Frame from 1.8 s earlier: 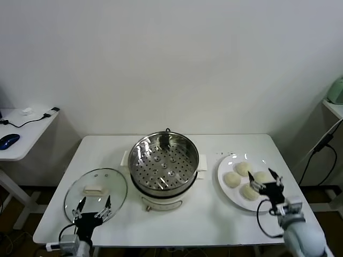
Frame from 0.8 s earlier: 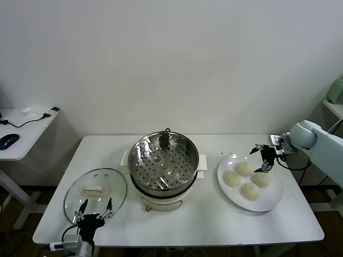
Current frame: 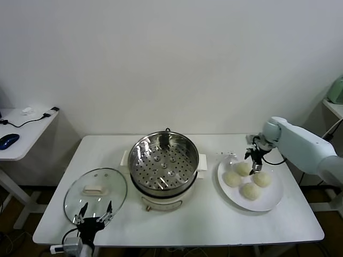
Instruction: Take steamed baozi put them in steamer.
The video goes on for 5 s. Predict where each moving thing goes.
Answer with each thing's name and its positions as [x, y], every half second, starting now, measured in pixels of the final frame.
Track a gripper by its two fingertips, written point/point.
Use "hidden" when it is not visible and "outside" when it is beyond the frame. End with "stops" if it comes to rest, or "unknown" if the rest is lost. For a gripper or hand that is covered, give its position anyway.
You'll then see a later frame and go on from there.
white baozi: [244, 169] [244, 167] [227, 151] [192, 128] [182, 136] [173, 143] [165, 149] stops
white baozi: [232, 179] [232, 179] [232, 179] [232, 179] [232, 179] [232, 179] [232, 179] [232, 179] [232, 179] [232, 177] [230, 167]
robot's right gripper: [245, 161]/[249, 176] [244, 163]/[247, 175] [228, 134]/[234, 146] [174, 133]/[187, 143] [164, 143]/[179, 147] [158, 147]/[176, 151] [162, 138]/[181, 144] [218, 134]/[233, 150] [236, 162]/[243, 181] [234, 168]/[238, 186] [234, 173]/[235, 187]

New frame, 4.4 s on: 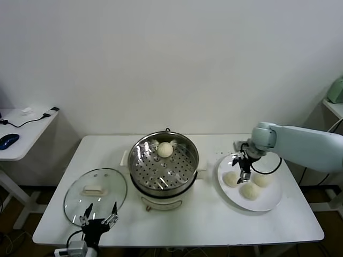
white baozi: [232, 179] [230, 169] [228, 158] [203, 155] [162, 155] [150, 159] [147, 162] stops
robot's left gripper: [91, 205]/[115, 203] [92, 205]/[115, 203] [92, 204]/[115, 202] [94, 199]/[117, 198] [92, 198]/[116, 196] [93, 197]/[116, 196] [93, 197]/[116, 196] [94, 196]/[118, 194] [93, 197]/[116, 195] stops
robot's right gripper: [235, 167]/[238, 185] [234, 173]/[235, 187] [232, 160]/[235, 174] [191, 127]/[193, 142] [160, 148]/[161, 163] [151, 155]/[151, 169] [154, 151]/[155, 170] [203, 137]/[208, 156] [251, 164]/[257, 183] [254, 178]/[258, 197] [251, 182]/[255, 200]

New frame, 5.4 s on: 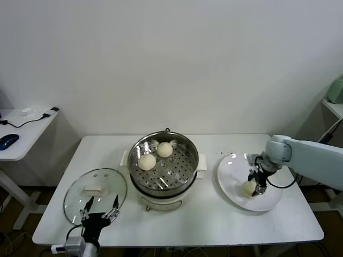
white baozi: [250, 188] [229, 145] [181, 156] [166, 176] [161, 179] stops
white baozi: [262, 179] [262, 179] [262, 179] [262, 179] [262, 179] [262, 179] [262, 179] [262, 179] [262, 179] [261, 178] [255, 170]
robot's left gripper: [93, 198]/[116, 196] [93, 196]/[117, 195] [91, 197]/[115, 196] [89, 198]/[113, 196] [88, 198]/[112, 196] [88, 198]/[112, 196] [87, 199]/[112, 196] [87, 202]/[111, 200] stops
robot's right gripper: [250, 181]/[253, 195] [222, 135]/[229, 150] [173, 155]/[190, 164] [158, 175]/[176, 179] [151, 178]/[173, 182] [172, 148]/[192, 158] [241, 139]/[253, 157] [264, 161]/[271, 179] [264, 169]/[269, 186] [261, 171]/[265, 186] [261, 165]/[264, 178]

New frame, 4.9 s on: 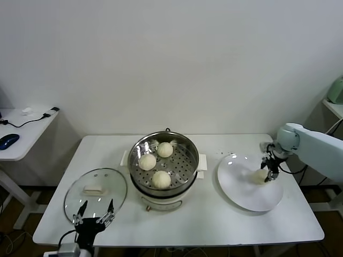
white baozi: [261, 177] [232, 143] [185, 150] [181, 163] stops
robot's left gripper: [86, 202]/[111, 200] [90, 196]/[114, 194] [89, 195]/[114, 194] [90, 195]/[115, 194] [89, 196]/[114, 194] [86, 196]/[111, 194] [83, 193]/[108, 191] [84, 189]/[108, 189] [77, 186]/[103, 187] [72, 183]/[93, 191] [79, 190]/[90, 199]
robot's right gripper: [263, 169]/[266, 182] [230, 137]/[234, 151] [187, 144]/[190, 159] [182, 156]/[185, 170] [179, 154]/[182, 172] [174, 127]/[174, 146] [202, 93]/[192, 110] [242, 115]/[225, 123] [257, 163]/[238, 166] [257, 189]/[237, 189] [257, 196]/[237, 196]

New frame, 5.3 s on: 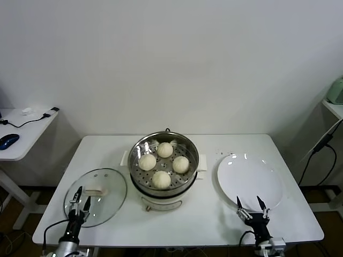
glass lid with white handle: [95, 197] [95, 197] [95, 197] [91, 194] [81, 185] [97, 169] [123, 158] [156, 159] [164, 160] stops
robot's left gripper: [81, 188]/[90, 198] [84, 181]/[91, 190] [88, 183]/[91, 189] [91, 186]/[91, 187] [78, 175]/[79, 176] [76, 151]/[77, 152] [115, 143]/[116, 144] [149, 142]/[150, 143] [161, 144]/[162, 145] [161, 146]/[161, 147] [162, 146]/[163, 150]
robot's right gripper: [259, 198]/[238, 198] [259, 199]/[239, 198] [257, 199]/[237, 198] [256, 199]/[236, 199] [259, 199]/[239, 199] [261, 198]/[240, 199] [260, 198]/[238, 199] [263, 200]/[242, 200] [267, 199]/[245, 199] [268, 197]/[246, 197] [266, 196]/[244, 196]

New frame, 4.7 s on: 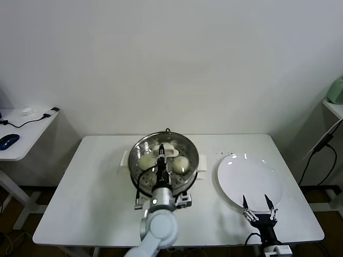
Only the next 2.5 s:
robot's left gripper: [161, 146]/[161, 147] [161, 145]/[163, 153] [149, 136]/[160, 151] [88, 149]/[113, 157] [78, 179]/[101, 181] [84, 191]/[106, 192]

